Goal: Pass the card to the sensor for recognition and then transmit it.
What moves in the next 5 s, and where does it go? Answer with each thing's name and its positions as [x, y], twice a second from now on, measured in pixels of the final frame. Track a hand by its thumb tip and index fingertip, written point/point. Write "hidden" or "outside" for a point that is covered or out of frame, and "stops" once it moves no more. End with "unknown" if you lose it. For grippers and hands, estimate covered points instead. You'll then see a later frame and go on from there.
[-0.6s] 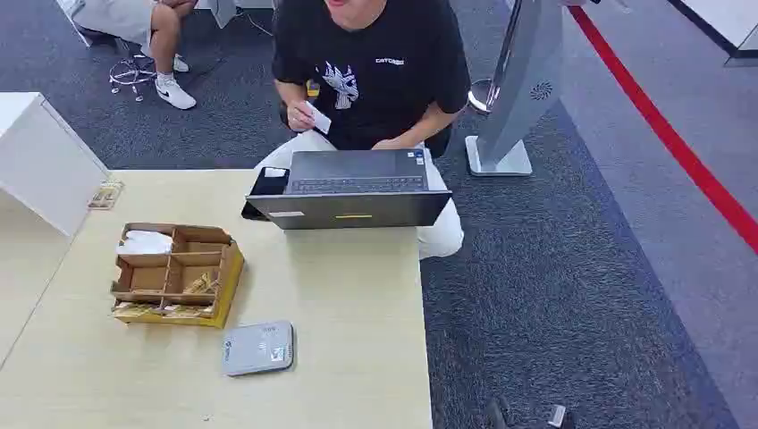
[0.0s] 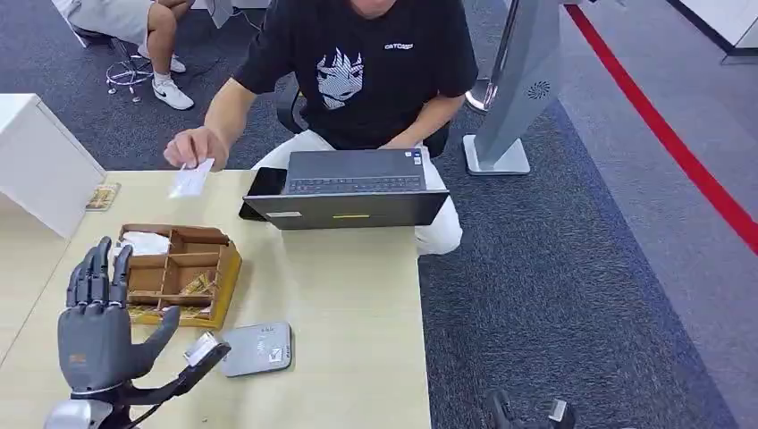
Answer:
white card: [192, 178] [190, 213] [188, 247] [186, 282] [201, 303] [212, 318] [205, 307] [198, 297] [186, 287] [158, 282] [144, 258]
left robot hand: [174, 309]/[127, 247] [178, 303]/[145, 256] [182, 297]/[163, 265] [186, 292]/[181, 275] [204, 307]/[198, 295] [218, 318]/[209, 308] [210, 307]/[202, 297] [202, 297]/[194, 286] [190, 287]/[183, 276] [163, 282]/[155, 272] [143, 283]/[125, 264]
right robot hand: [497, 392]/[491, 409] [497, 391]/[491, 408] [497, 390]/[491, 407] [496, 389]/[490, 406] [501, 393]/[495, 409] [504, 395]/[498, 411] [499, 393]/[493, 408] [494, 391]/[488, 406] [489, 388]/[483, 404] [483, 384]/[477, 401] [480, 381]/[473, 399]
human hand on the left: [203, 160]/[191, 166] [204, 194]/[191, 200] [206, 227]/[192, 234] [207, 261]/[193, 268] [248, 174]/[238, 182] [279, 107]/[272, 116] [272, 117]/[262, 125] [264, 126]/[252, 135] [253, 146]/[235, 155] [228, 206]/[192, 218] [203, 235]/[162, 248]

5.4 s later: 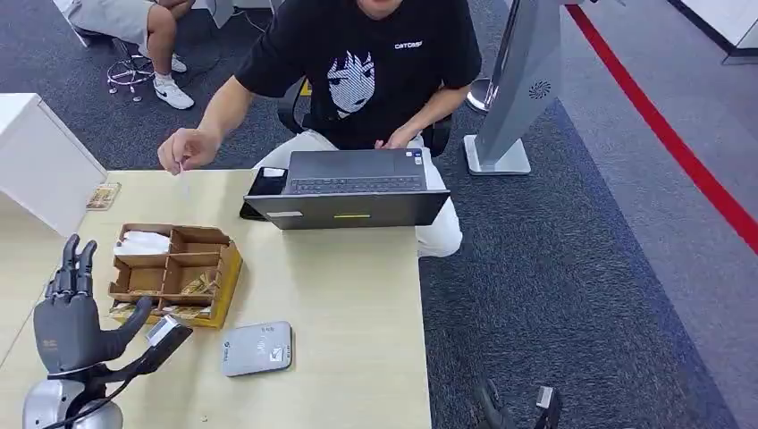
white card: [182, 180] [197, 194] [201, 193] [206, 192] [210, 191] [210, 191] [210, 191] [210, 191] hidden [210, 191] [210, 191]
gold patterned card: [186, 312] [186, 312] [186, 312] [186, 312] [186, 312] [186, 312] [186, 312] [183, 307] [154, 280] [119, 234] [123, 205]
left robot hand: [147, 300]/[92, 242] [195, 319]/[169, 254] [198, 323]/[182, 258] [200, 326]/[194, 263] [202, 329]/[202, 266] [197, 328]/[197, 265] [192, 328]/[187, 264] [181, 315]/[177, 289] [155, 284]/[151, 272] [126, 244]/[118, 228] [127, 233]/[112, 206]
human hand on the left: [186, 162]/[178, 168] [211, 180]/[201, 190] [270, 156]/[262, 167] [328, 133]/[322, 145] [361, 116]/[356, 129] [289, 126]/[279, 138] [222, 209]/[196, 223] [205, 228]/[183, 241] [175, 228]/[151, 236] [124, 218]/[101, 220] [116, 199]/[103, 200]
human hand on the right: [386, 143]/[378, 147] [378, 141]/[370, 146] [376, 135]/[368, 142] [374, 128]/[366, 138] [370, 124]/[364, 136] [363, 125]/[361, 139] [365, 131]/[365, 146] [368, 140]/[366, 148] [374, 141]/[370, 148] stops

